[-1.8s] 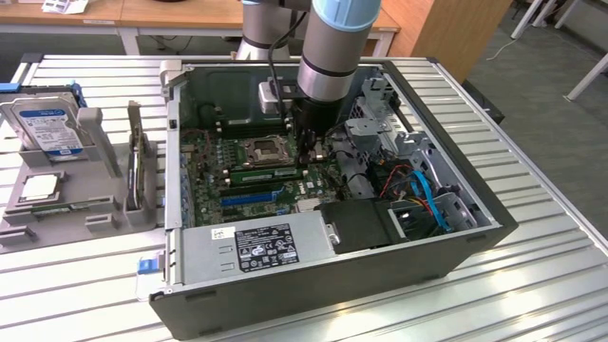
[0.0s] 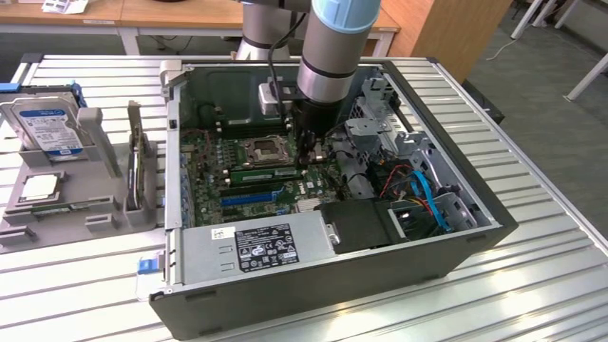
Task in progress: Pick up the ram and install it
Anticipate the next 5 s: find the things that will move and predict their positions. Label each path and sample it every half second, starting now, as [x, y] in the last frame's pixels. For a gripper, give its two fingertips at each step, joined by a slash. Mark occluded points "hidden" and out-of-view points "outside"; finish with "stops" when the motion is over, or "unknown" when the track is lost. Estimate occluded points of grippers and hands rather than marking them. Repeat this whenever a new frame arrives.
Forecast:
black robot gripper: [301, 170]/[299, 168] [294, 169]/[292, 167] [287, 168]/[286, 166] [279, 167]/[279, 165] [272, 166]/[272, 164] [268, 166]/[268, 164] [264, 167]/[264, 165] [260, 167]/[260, 166] stops

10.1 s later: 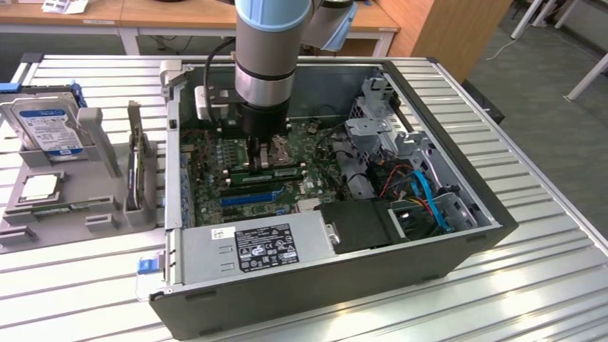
black robot gripper: [256, 174]/[256, 172] [256, 174]/[256, 172] [256, 175]/[256, 173] [256, 171]/[256, 169] [256, 167]/[256, 165] [256, 163]/[256, 161] [256, 159]/[256, 157] [257, 153]/[257, 151] [257, 145]/[257, 143] [258, 137]/[258, 135] [258, 130]/[258, 128]

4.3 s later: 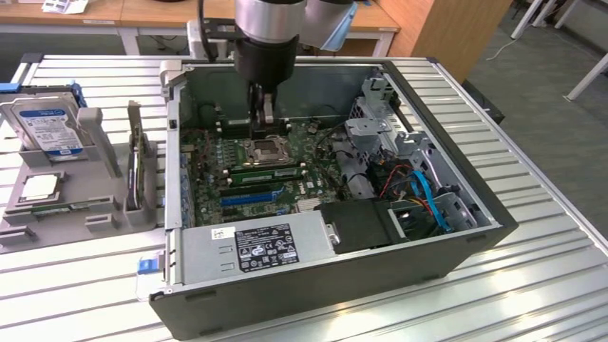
black robot gripper: [257, 140]/[257, 138] [258, 133]/[258, 131] [259, 127]/[259, 125] [259, 123]/[259, 122] [259, 120]/[259, 118] [263, 119]/[263, 117] [269, 118]/[269, 116] [276, 118]/[276, 116] [280, 118]/[280, 116] [283, 117]/[283, 115] [286, 117]/[285, 115]

